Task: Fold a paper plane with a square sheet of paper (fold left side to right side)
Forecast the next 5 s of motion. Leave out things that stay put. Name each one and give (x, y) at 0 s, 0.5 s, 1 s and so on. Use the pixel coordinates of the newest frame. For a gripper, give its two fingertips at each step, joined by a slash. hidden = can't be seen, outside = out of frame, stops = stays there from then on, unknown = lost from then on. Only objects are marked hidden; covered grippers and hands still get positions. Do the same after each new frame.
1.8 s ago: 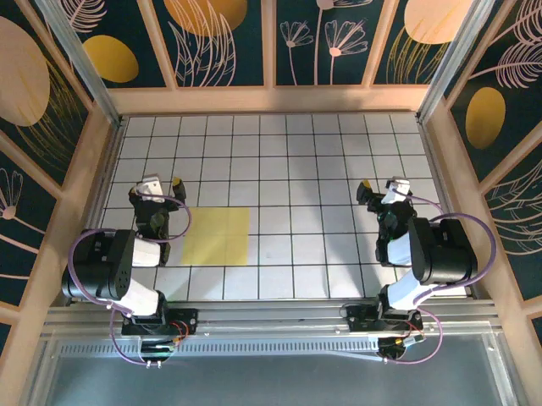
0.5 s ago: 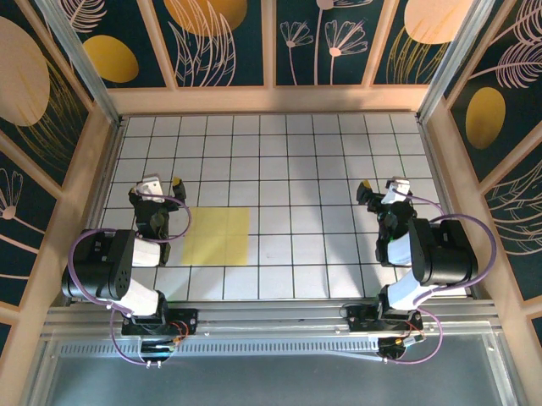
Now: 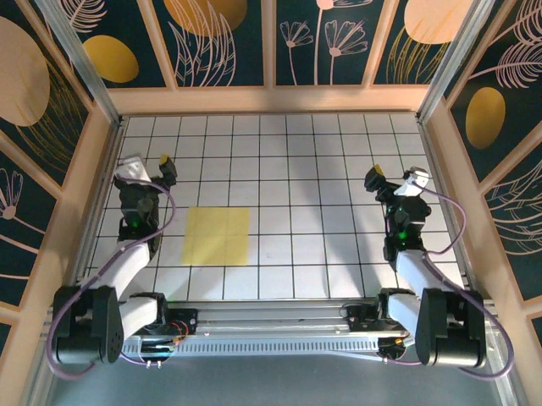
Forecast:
yellow square paper: (216, 236) (216, 236) (216, 236) (221, 236) (242, 228) (252, 221) (262, 214) (272, 208) stops
robot's left gripper: (130, 166)/(162, 157) (168, 184)/(189, 174) (206, 218)/(221, 210) (219, 231)/(231, 223) (240, 224)/(250, 218) (261, 214)/(271, 207) (268, 207)/(278, 199) (270, 204)/(281, 196) (258, 208)/(269, 201) (251, 222)/(261, 216) (252, 221)/(261, 216)
robot's right gripper: (377, 167)/(405, 174) (352, 179)/(369, 192) (315, 188)/(334, 198) (314, 190)/(334, 200) (317, 188)/(338, 199) (317, 188)/(339, 199) (318, 191)/(340, 200) (318, 185)/(340, 194) (292, 185)/(319, 186) (274, 189)/(300, 185) (273, 193)/(299, 188)

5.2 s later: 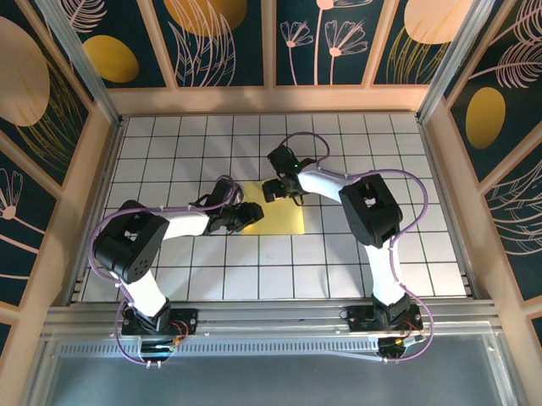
yellow square paper: (272, 208) (268, 208) (272, 211) (300, 181) (282, 182) (270, 183) (272, 190) (270, 204) (268, 212) (271, 214) (275, 213)
robot's left gripper: (252, 221)/(262, 216) (253, 220)/(263, 215) (235, 211)/(246, 202) (225, 186)/(232, 180) (241, 166)/(244, 172) (252, 173)/(252, 173) (253, 178)/(253, 178) (250, 207)/(250, 207) (247, 210)/(247, 210) (247, 208)/(253, 205) (264, 200)/(273, 195)
robot's right gripper: (271, 196)/(296, 190) (273, 201)/(288, 197) (276, 206)/(283, 205) (288, 173)/(291, 174) (275, 174)/(276, 173) (273, 167)/(275, 166) (292, 165)/(305, 165) (299, 191)/(307, 193) (290, 206)/(290, 206) stops

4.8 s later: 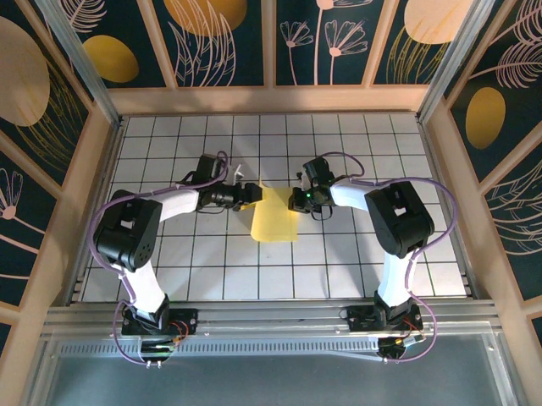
robot's left gripper: (257, 203)/(265, 198) (269, 204)/(275, 200) (271, 202)/(271, 202) (272, 203)/(272, 203) (271, 203)/(274, 202) (258, 201)/(269, 197) (263, 213)/(274, 209) stops
robot's right gripper: (290, 208)/(290, 208) (289, 208)/(289, 208) (290, 204)/(296, 205) (280, 199)/(289, 203) (277, 207)/(277, 207) (284, 211)/(284, 211) (286, 213)/(286, 213) (288, 210)/(293, 212) (309, 198)/(318, 201) stops

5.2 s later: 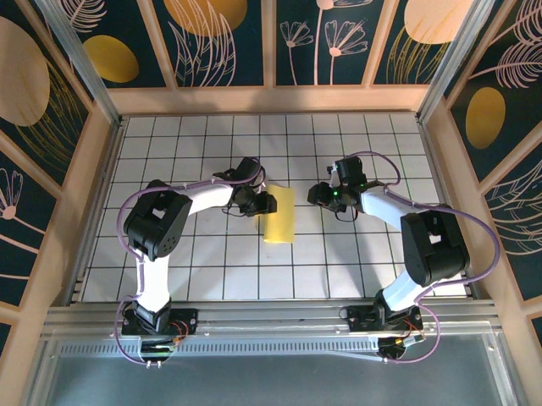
robot's left gripper: (264, 213)/(274, 212) (264, 213)/(274, 212) (264, 213)/(274, 212) (264, 213)/(274, 211) (256, 204)/(265, 203) (275, 208)/(276, 208) (273, 214)/(273, 214) (266, 213)/(266, 213) (261, 211)/(261, 211) (273, 214)/(273, 214) (272, 215)/(272, 215)
robot's right gripper: (310, 199)/(319, 202) (305, 201)/(310, 203) (285, 216)/(285, 216) stops

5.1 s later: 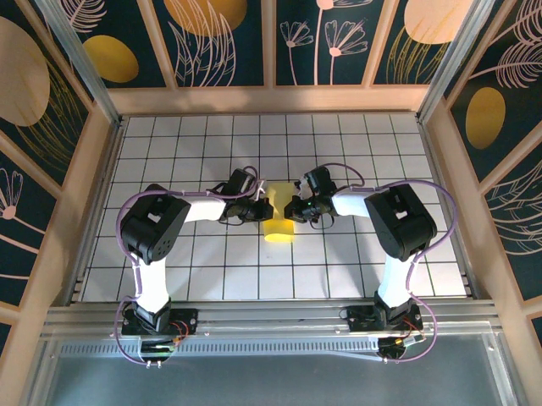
robot's left gripper: (272, 215)/(272, 215) (272, 215)/(272, 215) (272, 215)/(272, 215) (271, 220)/(271, 220) (266, 230)/(266, 230) (274, 221)/(274, 221) (274, 228)/(274, 228) (270, 242)/(270, 242) (264, 248)/(264, 248) (272, 216)/(272, 216) (271, 223)/(271, 223)
robot's right gripper: (285, 218)/(285, 218) (282, 213)/(282, 213) (275, 207)/(275, 207) stops

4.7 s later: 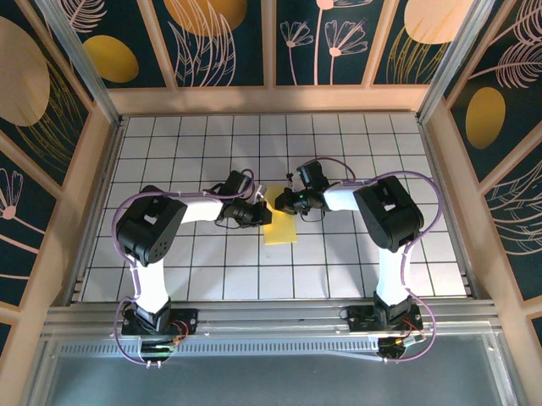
robot's left gripper: (271, 222)/(271, 222) (271, 223)/(271, 223) (272, 223)/(272, 223) (273, 221)/(273, 221) (273, 210)/(273, 210) (272, 209)/(272, 209) (262, 190)/(262, 190) (258, 186)/(258, 186) (273, 201)/(273, 201) (273, 198)/(273, 198) (272, 194)/(272, 194)
robot's right gripper: (276, 209)/(276, 209) (276, 208)/(276, 208) (278, 218)/(278, 218) (278, 231)/(278, 231) stops

